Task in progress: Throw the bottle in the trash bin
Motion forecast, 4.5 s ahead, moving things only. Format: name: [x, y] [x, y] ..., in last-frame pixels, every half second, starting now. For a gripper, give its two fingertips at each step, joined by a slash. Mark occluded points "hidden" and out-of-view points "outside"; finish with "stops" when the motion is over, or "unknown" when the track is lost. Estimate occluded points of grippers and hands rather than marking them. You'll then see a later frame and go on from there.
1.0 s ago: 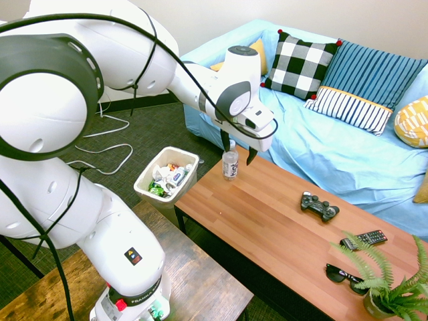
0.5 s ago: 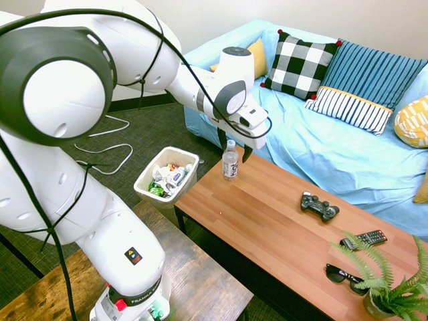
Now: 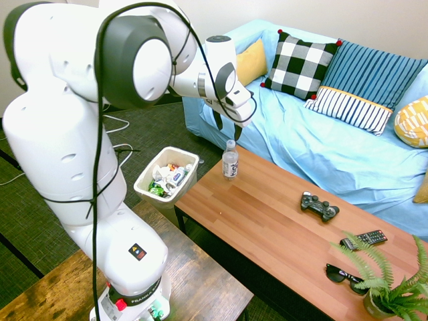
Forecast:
clear plastic water bottle: [230, 162] [230, 162] [230, 162] [230, 162] [230, 162] [211, 153] [180, 139] [167, 138] [162, 138] [158, 138]
gripper: [238, 140]/[223, 129] [241, 145]/[228, 135] [241, 151]/[229, 141] [238, 154]/[226, 145] [238, 154]/[228, 146] [236, 149]/[232, 146] [183, 123]/[178, 120] [163, 125]/[158, 124] [161, 126]/[156, 124] [167, 126]/[159, 123]

